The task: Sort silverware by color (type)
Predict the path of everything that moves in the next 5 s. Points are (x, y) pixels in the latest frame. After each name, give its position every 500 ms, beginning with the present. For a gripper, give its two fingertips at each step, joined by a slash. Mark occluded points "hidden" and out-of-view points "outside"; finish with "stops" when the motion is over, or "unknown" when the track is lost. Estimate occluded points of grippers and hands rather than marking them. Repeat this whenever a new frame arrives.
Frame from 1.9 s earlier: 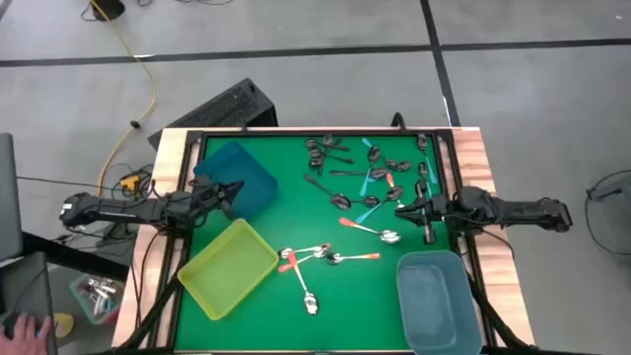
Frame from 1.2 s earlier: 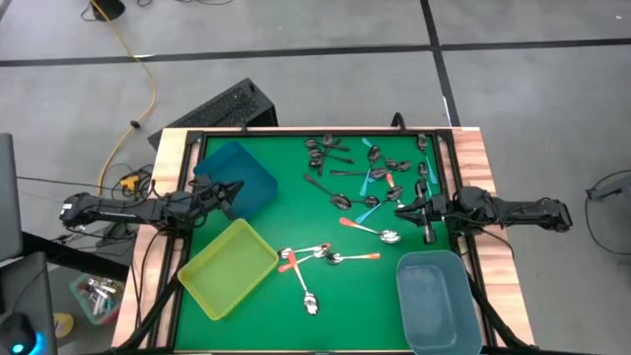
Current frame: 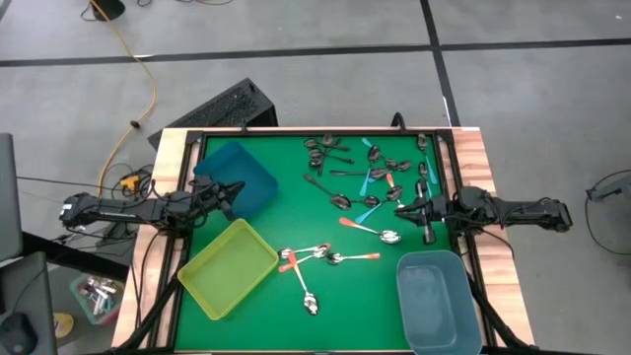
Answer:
robot's left gripper: (245, 184)/(245, 184) (241, 177)/(241, 177) (240, 176)/(240, 176) (242, 179)/(242, 179) (237, 170)/(237, 170) (232, 165)/(232, 167) (216, 147)/(216, 152) (214, 135)/(215, 142) (230, 135)/(233, 145) stops
robot's right gripper: (394, 215)/(394, 211) (394, 212)/(394, 208) (405, 196)/(404, 192) (403, 196)/(403, 193) (404, 192)/(403, 188) (411, 180)/(411, 177) (432, 158)/(432, 155) (412, 145)/(415, 138) (406, 142)/(415, 129) (372, 155)/(380, 143) (341, 177)/(348, 165)

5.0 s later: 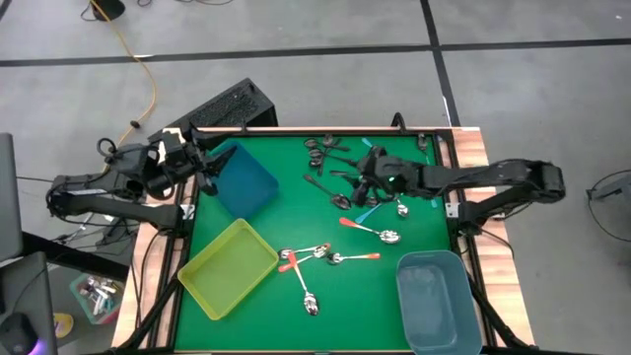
large dark metal spoon: (329, 193) (329, 193) (329, 193) (329, 193) (330, 193) (331, 193) (331, 191) (330, 182) (281, 169) (250, 173) (248, 174)
robot's left gripper: (231, 135)/(236, 147) (232, 136)/(236, 148) (240, 155)/(243, 167) (254, 168)/(256, 180) (260, 176)/(262, 187) (261, 180)/(262, 191) (260, 179)/(261, 189) (258, 176)/(258, 186) (243, 164)/(241, 175) (234, 160)/(233, 171) (235, 160)/(233, 172)
robot's right gripper: (341, 177)/(348, 165) (328, 190)/(334, 179) (320, 191)/(326, 180) (322, 193)/(327, 182) (325, 195)/(330, 184) (326, 198)/(331, 189) (332, 194)/(332, 193) (327, 183)/(327, 183) (283, 169)/(283, 169) (246, 172)/(246, 171) (244, 174)/(245, 173)

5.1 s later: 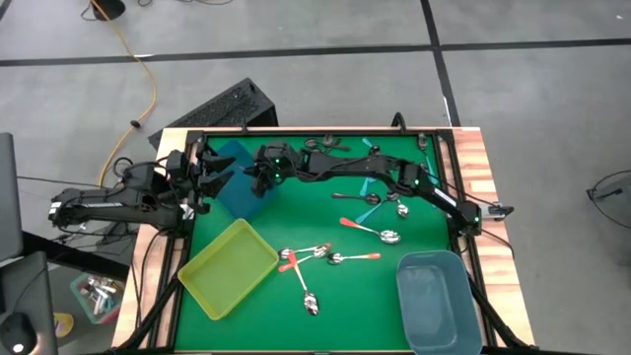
robot's left gripper: (235, 160)/(233, 171) (236, 161)/(235, 172) (236, 159)/(235, 171) (238, 161)/(238, 173) (241, 165)/(241, 176) (267, 193)/(266, 205) (290, 223)/(285, 236) (305, 255)/(296, 265) (309, 273)/(298, 280) (308, 281)/(297, 287) (311, 285)/(301, 291)
robot's right gripper: (245, 172)/(245, 171) (247, 172)/(247, 171) (248, 173)/(248, 172) (247, 174)/(249, 171) (252, 167)/(255, 158) (307, 140)/(309, 131) (342, 139)/(344, 128) (348, 152)/(349, 141) (357, 156)/(357, 145) (374, 153)/(374, 141) (380, 151)/(380, 139)

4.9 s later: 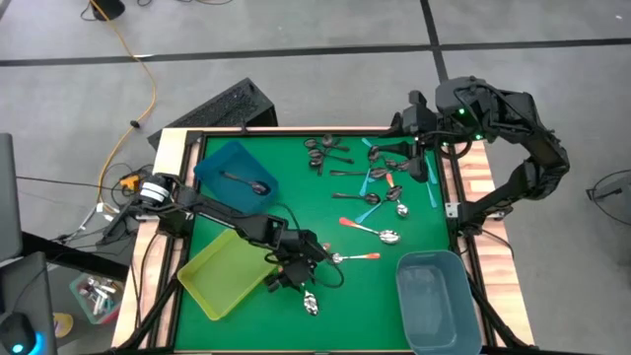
red-handled silver spoon: (304, 286) (304, 286) (304, 286) (304, 286) (304, 286) (304, 286) (304, 286) (307, 283) (319, 261) (331, 220) (321, 164)
robot's left gripper: (310, 283)/(300, 290) (313, 283)/(303, 290) (312, 284)/(302, 290) (313, 283)/(303, 290) (313, 282)/(303, 289) (312, 284)/(302, 291) (310, 283)/(302, 288) (307, 284)/(307, 285) (325, 266)/(325, 266) (332, 220)/(332, 220) (313, 156)/(313, 156)
robot's right gripper: (379, 150)/(379, 139) (383, 154)/(383, 143) (383, 155)/(383, 143) (383, 155)/(382, 143) (383, 155)/(382, 143) (383, 155)/(382, 143) (383, 155)/(382, 143) (381, 153)/(381, 141) (395, 140)/(396, 126) (425, 126)/(426, 113) (421, 127)/(421, 114)

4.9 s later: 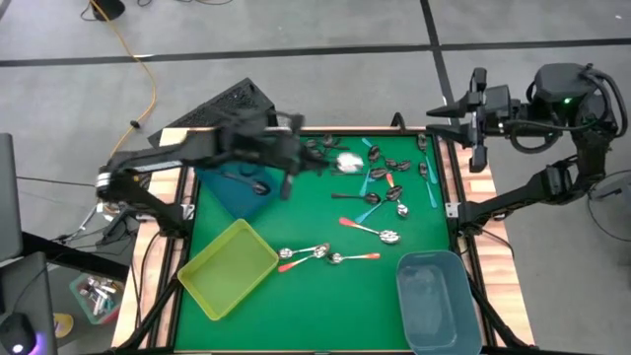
red-handled silver spoon: (330, 166) (283, 157) (265, 159) (247, 161) (247, 159) (263, 171) (261, 185) (259, 192) (259, 195) (258, 198) (259, 202)
robot's left gripper: (324, 163)/(324, 163) (280, 156)/(280, 156) (250, 160)/(250, 160) (247, 161)/(247, 161) (247, 160)/(247, 160) (264, 170)/(264, 170) (259, 183)/(259, 183) (260, 193)/(260, 193) (259, 197)/(259, 197) stops
robot's right gripper: (425, 128)/(425, 114) (376, 135)/(376, 122) (303, 158)/(301, 146) (282, 169)/(278, 160) (366, 151)/(363, 142) (358, 150)/(357, 142) (316, 162)/(313, 148) (273, 181)/(268, 164) (263, 194)/(256, 176) (263, 202)/(254, 184) (259, 194)/(257, 191)

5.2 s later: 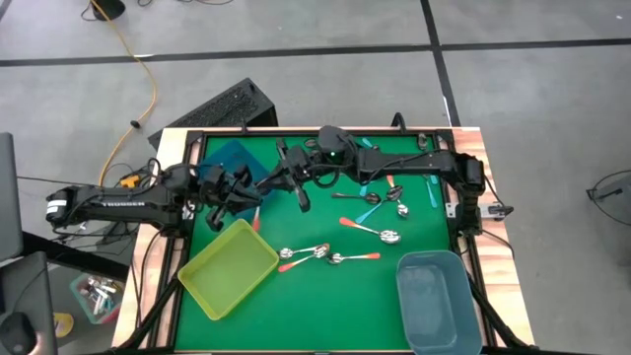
red-handled silver spoon: (259, 205) (278, 185) (253, 220) (235, 245) (228, 260) (232, 250) (235, 250) (219, 246) (213, 244) (221, 246) (228, 248)
robot's left gripper: (261, 198)/(261, 198) (240, 171)/(238, 177) (188, 140)/(187, 144) (186, 132)/(186, 136) (188, 131)/(188, 135) stops
robot's right gripper: (257, 191)/(257, 190) (277, 166)/(277, 165) (253, 196)/(253, 195) (231, 225)/(230, 224) (221, 247)/(220, 246) (224, 241)/(224, 240) (229, 252)/(229, 251) (214, 229)/(214, 229) (212, 213)/(212, 213) (234, 211)/(234, 211) (235, 226)/(235, 225)

